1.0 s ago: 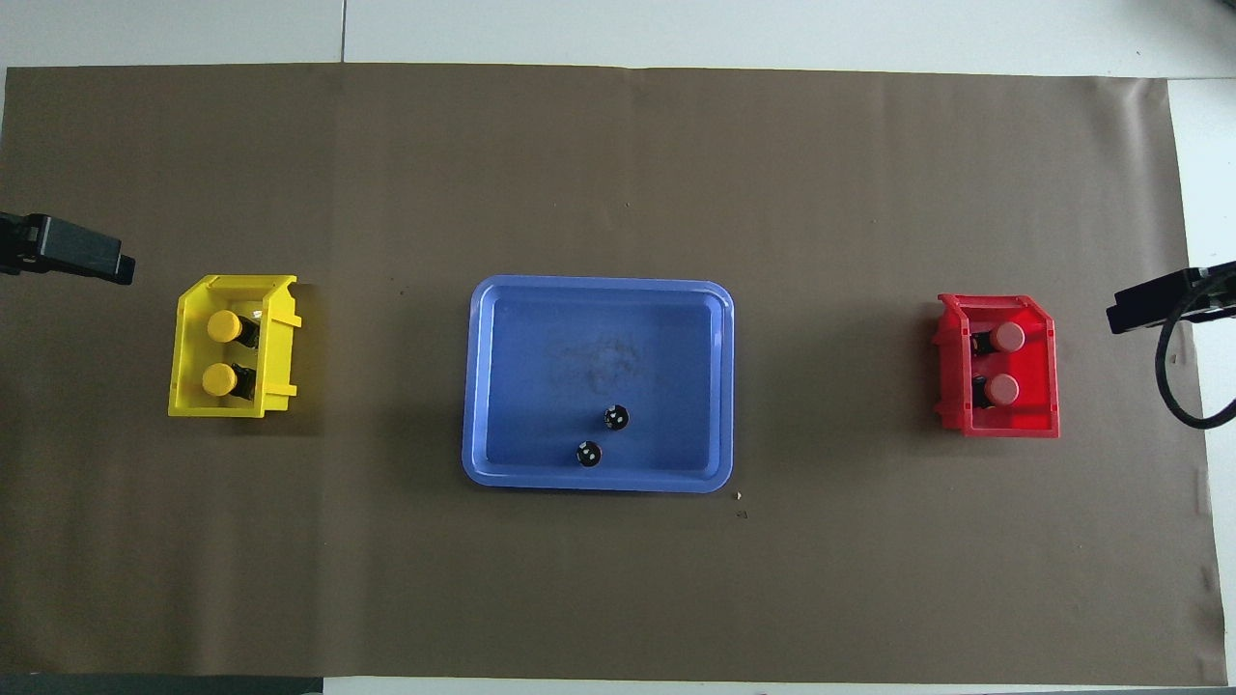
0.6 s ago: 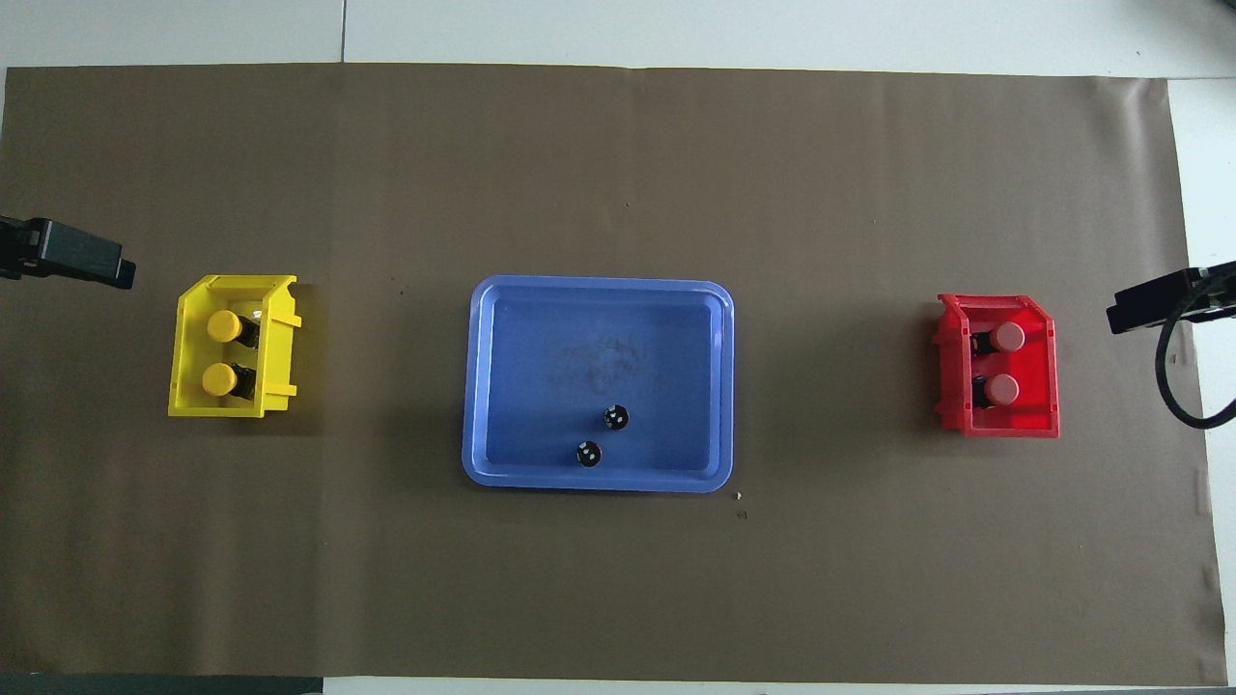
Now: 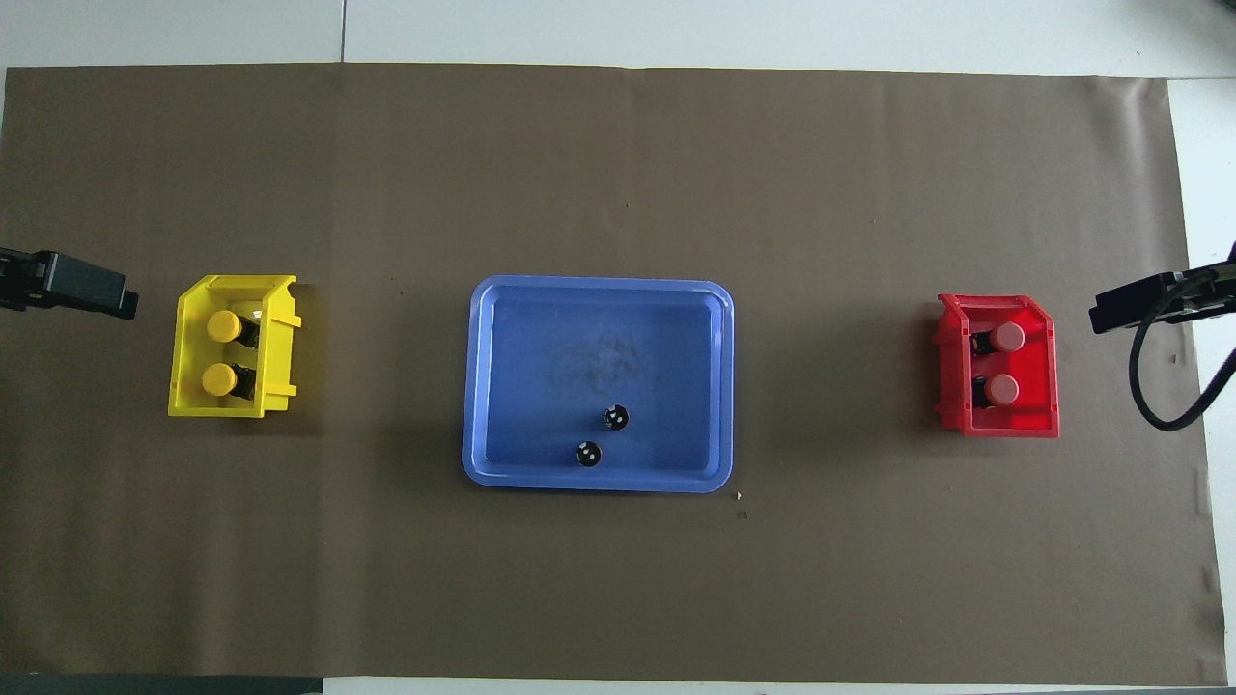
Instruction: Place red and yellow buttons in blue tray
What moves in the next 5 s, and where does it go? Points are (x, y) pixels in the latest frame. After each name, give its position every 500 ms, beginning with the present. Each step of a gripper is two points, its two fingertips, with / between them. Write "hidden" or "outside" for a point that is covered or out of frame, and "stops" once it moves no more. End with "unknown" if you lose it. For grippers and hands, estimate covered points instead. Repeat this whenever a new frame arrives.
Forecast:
red button: (1000, 338) (1000, 338) (1000, 338) (1000, 338) (1000, 338) (1001, 337) (993, 306) (686, 313) hidden hidden (624, 340)
robot's left gripper: (123, 303)/(19, 296) (138, 316)/(38, 310) (140, 334)/(42, 329) (119, 328)/(20, 327) (122, 328)/(23, 326) (124, 329)/(27, 327) (119, 323)/(22, 322) (190, 316)/(131, 316) (231, 312)/(180, 311) (245, 321)/(196, 320) (228, 310)/(195, 310)
robot's right gripper: (1207, 301)/(1099, 316) (1097, 302)/(1023, 312) (1036, 304)/(982, 312) (1029, 317)/(976, 326) (1027, 324)/(977, 334) (1018, 327)/(988, 334) (1012, 278)/(976, 285) (677, 311)/(643, 309) (633, 327)/(603, 325) (672, 321)/(613, 319) (960, 306)/(873, 312)

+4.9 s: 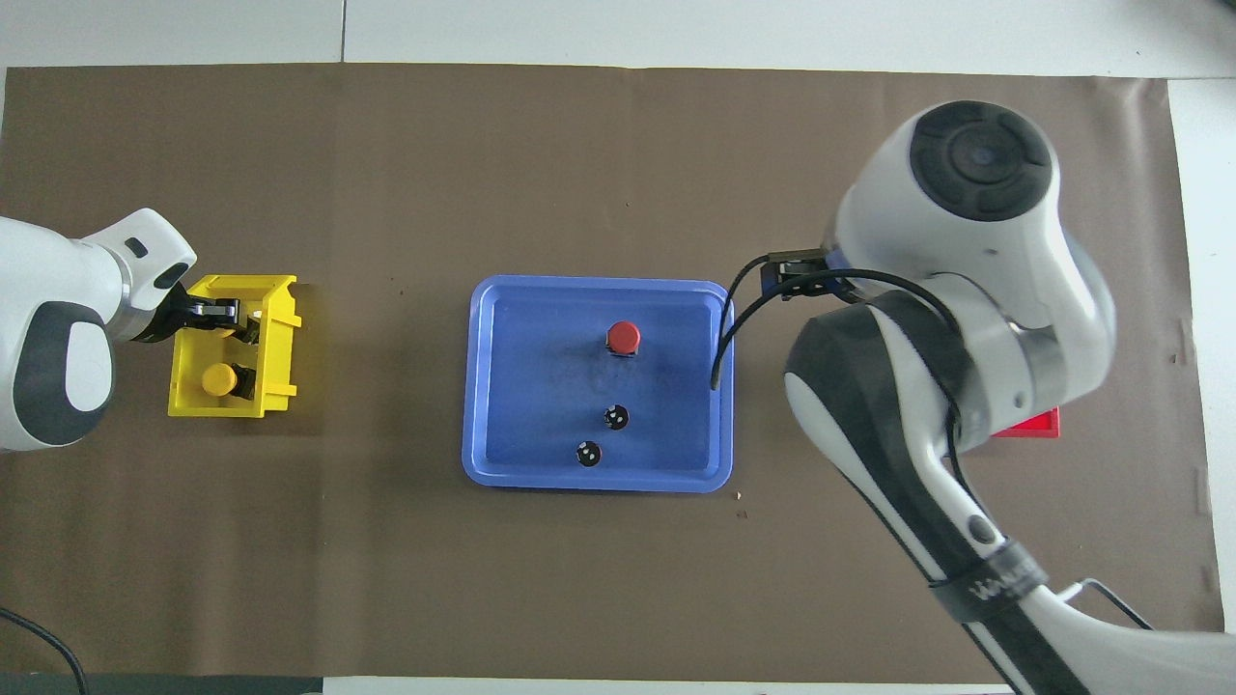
red button: hidden (997, 390) (997, 390) (997, 390) (997, 390) (997, 390) (967, 360) hidden (691, 336) stops
yellow button: (232, 328) (293, 287) (494, 325) hidden (570, 359) stops
yellow button: (228, 380) (228, 380) (228, 380) (228, 380) hidden hidden (228, 380) (228, 380) (228, 380) (228, 380) (181, 337)
robot's left gripper: (237, 319)/(206, 319) (313, 273)/(277, 277) (532, 335)/(500, 341) (584, 354)/(552, 361) (536, 320)/(469, 331) (238, 292)/(141, 291) (186, 313)/(99, 310) (229, 362)/(164, 360) (237, 371)/(182, 370) (237, 375)/(196, 375) (185, 333)/(150, 333)
robot's right gripper: (888, 288)/(802, 291) (1066, 364)/(990, 376) (1054, 364)/(990, 375) (1039, 370)/(982, 380) (1031, 376)/(982, 386) (1017, 378)/(986, 385) (1049, 352)/(1016, 362) (746, 317)/(712, 317) (714, 319)/(683, 319) (762, 306)/(695, 303) (1082, 290)/(977, 286)

